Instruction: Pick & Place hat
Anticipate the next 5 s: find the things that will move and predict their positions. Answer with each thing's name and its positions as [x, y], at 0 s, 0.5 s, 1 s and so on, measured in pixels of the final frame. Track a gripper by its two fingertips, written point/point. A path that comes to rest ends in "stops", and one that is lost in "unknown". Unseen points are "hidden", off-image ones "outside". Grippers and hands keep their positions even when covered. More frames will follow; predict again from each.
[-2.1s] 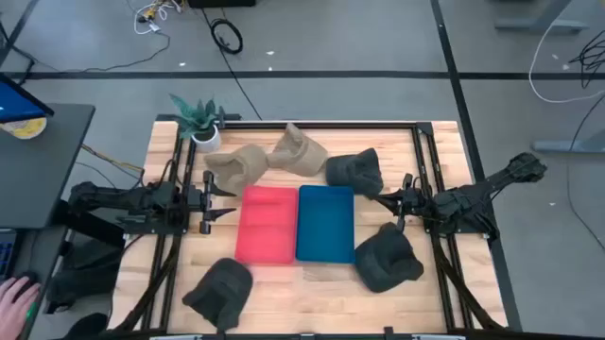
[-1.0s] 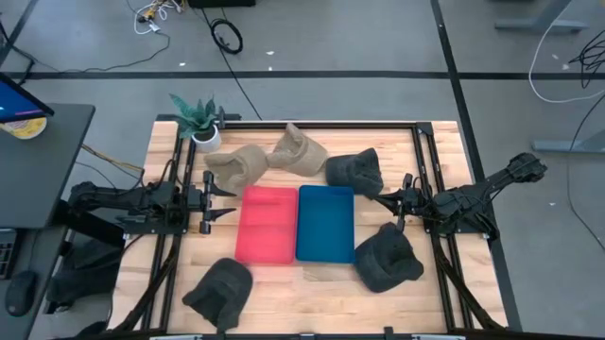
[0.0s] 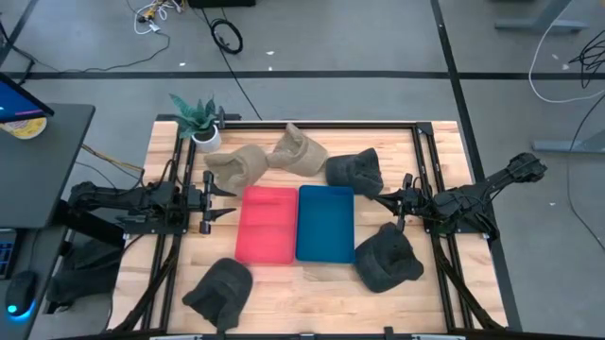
robot's right gripper: [374, 198]/[374, 197] [374, 198]/[374, 197] [374, 198]/[374, 197] [384, 184]/[385, 183] [473, 152]/[473, 150] [444, 117]/[445, 116] [458, 88]/[459, 88] [454, 90]/[455, 90] [454, 92]/[455, 91] [460, 103]/[460, 101] [510, 97]/[510, 94]

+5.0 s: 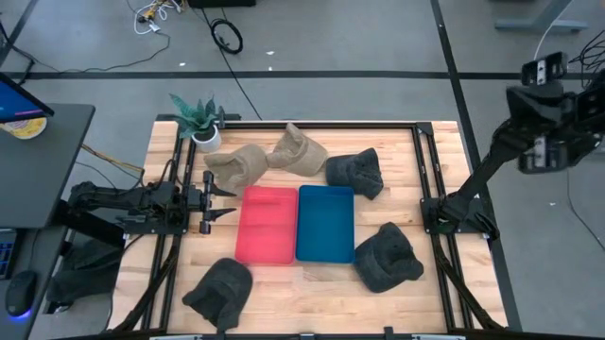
robot's right gripper: [510, 97]/[510, 94] [445, 155]/[444, 153] [403, 192]/[403, 190] [376, 212]/[377, 211] [374, 212]/[375, 211] [375, 219]/[376, 217] [386, 231]/[387, 229] [384, 246]/[391, 240] [380, 260]/[392, 249] [375, 270]/[386, 263] [380, 269]/[380, 269]

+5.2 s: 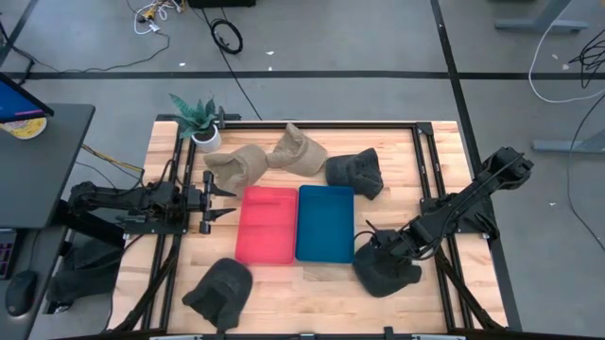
dark gray cap: [386, 263] [388, 265] [371, 238] [339, 216] [334, 219] [329, 222] [327, 225] [326, 227] stops
robot's right gripper: [381, 273]/[381, 272] [385, 273]/[385, 273] [375, 248]/[375, 248] [345, 226]/[345, 226] [333, 228]/[333, 228] [332, 231]/[332, 231] [333, 234]/[332, 230] [336, 238]/[335, 226] [302, 231]/[301, 219] [310, 225]/[309, 215] [305, 212]/[305, 202]

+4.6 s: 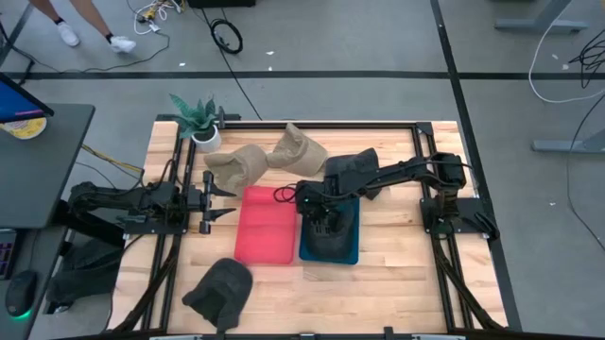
dark gray cap: [355, 173] [355, 173] [355, 173] [355, 173] [355, 173] [354, 174] [351, 170] [348, 159] [346, 146] [336, 157] [333, 179]
robot's right gripper: [308, 224]/[307, 214] [308, 202]/[310, 192] [330, 166]/[337, 159] [341, 160]/[349, 156] [346, 169]/[355, 166] [344, 174]/[352, 172] [343, 174]/[346, 173] [342, 165]/[342, 165] [346, 148]/[346, 148] [340, 167]/[340, 167] [339, 199]/[339, 199]

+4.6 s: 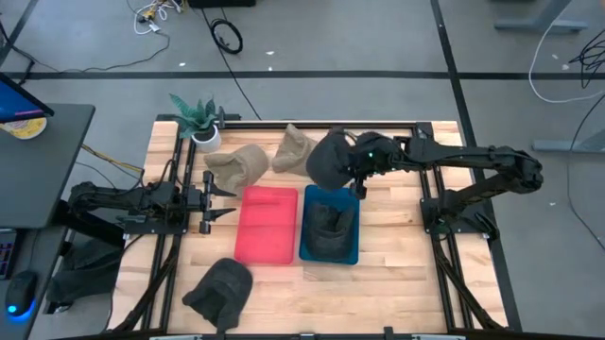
dark gray cap: [334, 161] [333, 184] [333, 207] [333, 230] [333, 233] stops
robot's right gripper: [339, 171]/[339, 171] [340, 206]/[340, 206] [341, 223]/[341, 223] [342, 235]/[342, 235] [341, 242]/[341, 242] [342, 243]/[340, 241] [338, 244]/[333, 235] [314, 231]/[310, 219] [311, 236]/[308, 226] [310, 236]/[307, 227] [300, 209]/[299, 198]

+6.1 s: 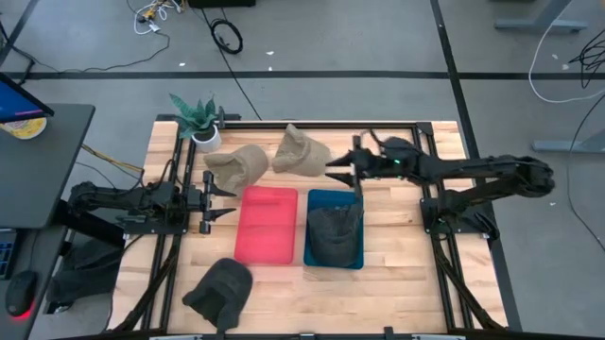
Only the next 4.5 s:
robot's left gripper: [237, 196]/[236, 209] [237, 196]/[236, 209] [237, 196]/[236, 209] [237, 196]/[236, 209] [237, 196]/[236, 209] [237, 198]/[236, 210] [231, 196]/[229, 209] [230, 198]/[226, 212] [230, 225]/[224, 238] [218, 264]/[212, 277]
robot's right gripper: [326, 173]/[326, 164] [361, 175]/[361, 172] [371, 179]/[371, 179] [374, 188]/[374, 188] [375, 195]/[375, 195] stops

